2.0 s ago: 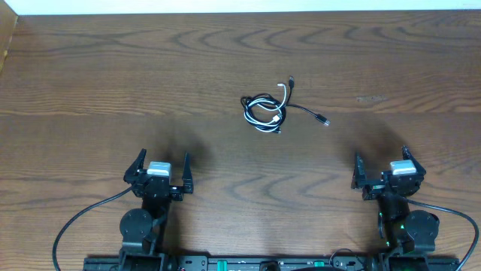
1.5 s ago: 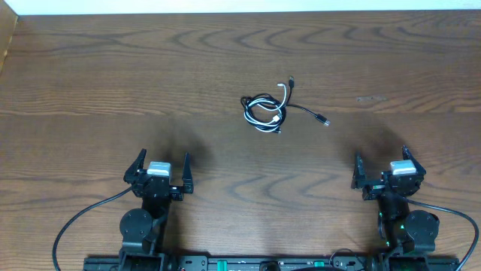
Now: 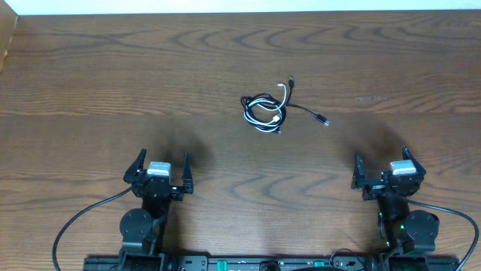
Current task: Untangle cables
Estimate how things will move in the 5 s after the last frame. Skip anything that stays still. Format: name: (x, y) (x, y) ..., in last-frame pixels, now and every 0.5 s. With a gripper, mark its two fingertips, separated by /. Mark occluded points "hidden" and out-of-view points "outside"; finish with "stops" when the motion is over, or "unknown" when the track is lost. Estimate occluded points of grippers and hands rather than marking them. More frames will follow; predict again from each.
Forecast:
black cable: (274, 109) (274, 109) (274, 109) (274, 109) (274, 109) (274, 109) (275, 109) (277, 108) (288, 123) (285, 125) (280, 118)
white cable: (266, 111) (266, 111) (266, 111) (266, 111) (266, 111) (266, 111) (267, 111) (269, 110) (283, 117) (282, 120) (279, 112)
robot's left gripper: (147, 151)/(186, 156) (147, 151)/(186, 156) (152, 150)/(191, 157) (172, 127)/(209, 141) (208, 93)/(242, 107) (235, 98)/(257, 105) (250, 115)/(264, 107) (256, 128)/(267, 119) (266, 125)/(266, 124) (278, 102)/(279, 101) (278, 89)/(279, 89)
robot's right gripper: (356, 153)/(400, 148) (357, 153)/(400, 148) (357, 152)/(399, 149) (352, 151)/(391, 147) (357, 118)/(398, 116) (344, 109)/(380, 106) (357, 110)/(390, 119) (362, 113)/(395, 124) (362, 115)/(396, 126) (345, 111)/(372, 117) (311, 113)/(330, 115)

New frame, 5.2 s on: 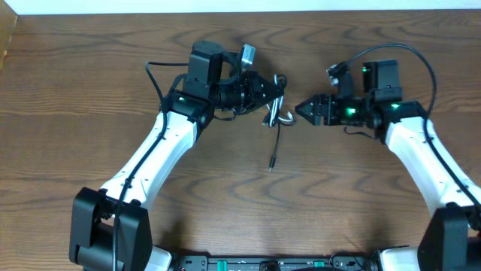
black cable: (277, 114) (286, 111) (301, 125) (316, 140) (316, 140) (316, 140) (314, 139) (307, 136) (300, 133) (294, 131) (290, 124)
white cable: (277, 106) (286, 103) (298, 118) (309, 132) (309, 132) (310, 133) (310, 133) (304, 132) (298, 131) (293, 133) (289, 131)
robot's left gripper: (282, 92)/(283, 92) (286, 96)/(287, 95) (258, 73)/(258, 72) (250, 93)/(252, 91) (279, 98)/(291, 99) (299, 121)/(307, 121) (297, 125)/(305, 124) (296, 124)/(301, 124) (290, 107)/(291, 107) (293, 95)/(294, 95) (296, 85)/(297, 85)
robot's right gripper: (295, 107)/(312, 108) (289, 104)/(301, 106) (336, 127)/(345, 131) (324, 127)/(339, 130) (351, 108)/(372, 112) (353, 116)/(374, 120) (354, 118)/(375, 123) (354, 119)/(375, 124) (354, 116)/(375, 120) (314, 110)/(330, 111) (284, 108)/(293, 108)

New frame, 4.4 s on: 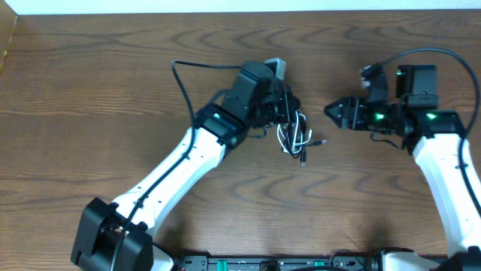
black cable: (295, 132) (290, 126) (282, 113) (263, 101) (257, 124) (253, 139) (238, 156) (232, 158) (228, 154) (238, 139) (265, 116)
white cable: (294, 133) (290, 132) (288, 126) (298, 121) (310, 129) (299, 129) (263, 153) (256, 157) (256, 157) (265, 136) (277, 102)
robot's left gripper: (297, 103)/(299, 103) (295, 84)/(296, 84) (263, 59)/(264, 58) (196, 37)/(197, 37) (208, 95)/(209, 95) (179, 107)/(180, 107) (157, 114)/(158, 114) (204, 119)/(232, 114) (247, 145)/(268, 136) (276, 82)/(277, 81) (282, 59)/(284, 59)
robot's right gripper: (325, 109)/(342, 111) (286, 107)/(298, 107) (310, 124)/(310, 124) (346, 136)/(346, 136) (330, 129)/(330, 129) (361, 68)/(361, 68) (408, 87)/(408, 87) (398, 88)/(408, 92) (394, 90)/(406, 95) (381, 94)/(392, 98) (323, 86)/(336, 86)

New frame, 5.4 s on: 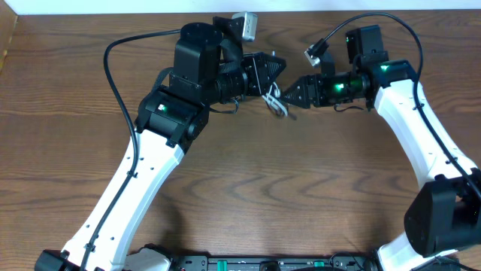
black cable: (265, 111) (251, 140) (246, 129) (251, 120) (247, 109) (248, 107) (260, 119) (272, 131) (282, 137) stops
white cable: (274, 99) (268, 126) (263, 116) (265, 104) (260, 89) (264, 84) (281, 91) (298, 98) (306, 101) (307, 101) (308, 105)
robot's left gripper: (283, 63)/(285, 63) (283, 63)/(285, 63) (283, 64)/(285, 64) (275, 56)/(276, 56) (273, 35)/(274, 34) (266, 29)/(267, 29) (220, 22)/(220, 21) (202, 46)/(203, 46) (259, 78)/(275, 73) (293, 76)/(311, 69) (308, 90)/(313, 89)
robot's right gripper: (282, 97)/(295, 96) (268, 87)/(279, 89) (275, 91)/(286, 97) (285, 102)/(295, 102) (272, 106)/(276, 96) (283, 91)/(283, 91) (304, 106)/(304, 106) (342, 119)/(342, 119) (333, 120)/(346, 126) (351, 124)/(369, 132) (354, 127)/(370, 135)

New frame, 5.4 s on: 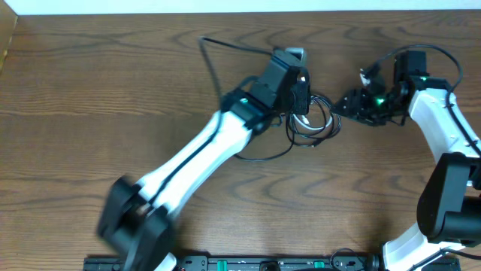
black cable: (282, 139) (268, 167) (265, 167) (262, 167) (242, 132) (250, 154) (243, 140) (246, 142) (255, 146) (265, 148) (267, 147)
white cable: (308, 109) (295, 143) (291, 145) (287, 146) (269, 104) (272, 123) (267, 108) (273, 107) (290, 121) (300, 136) (296, 141)
robot's left gripper: (305, 92)/(306, 92) (305, 88)/(306, 88) (302, 93)/(303, 93) (303, 90)/(305, 91) (280, 56)/(281, 56) (280, 55)/(281, 55) (279, 54)/(280, 55) (277, 53)/(279, 53) (220, 30)/(221, 30) (195, 51)/(196, 51) (267, 89)/(271, 89)
robot's right gripper: (331, 109)/(345, 114) (303, 109)/(318, 112) (295, 117)/(307, 120) (291, 134)/(306, 134) (292, 139)/(305, 141) (288, 135)/(295, 125) (291, 142)/(300, 130) (274, 144)/(280, 138) (314, 136)/(314, 136) (311, 139)/(318, 140) (345, 108)/(363, 117)

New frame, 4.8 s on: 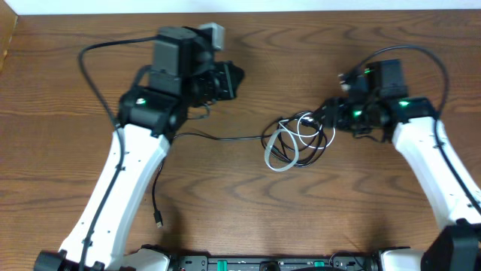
black cable: (267, 147) (267, 147) (267, 147) (267, 147) (267, 147) (267, 146) (262, 131) (257, 122) (256, 122) (248, 123) (234, 125)
white cable: (294, 141) (300, 142) (304, 142) (304, 142) (304, 142) (303, 143) (295, 115) (284, 103) (282, 103) (286, 105) (291, 110)
robot's left gripper: (242, 73)/(244, 73) (289, 111)/(300, 113) (305, 125)/(318, 128) (321, 132)/(333, 135) (321, 136)/(332, 139) (326, 146)/(328, 146) (315, 93)/(316, 93) (296, 88)/(297, 87) (294, 90)/(295, 90) (289, 90)/(290, 89) (240, 69)/(241, 68)
robot's right gripper: (314, 115)/(332, 119) (358, 109)/(377, 120) (359, 110)/(379, 121) (364, 112)/(388, 125) (376, 118)/(400, 133) (375, 120)/(399, 133) (341, 89)/(352, 89) (298, 100)/(310, 97) (302, 88)/(315, 88) (329, 99)/(329, 99) (392, 121)/(392, 121)

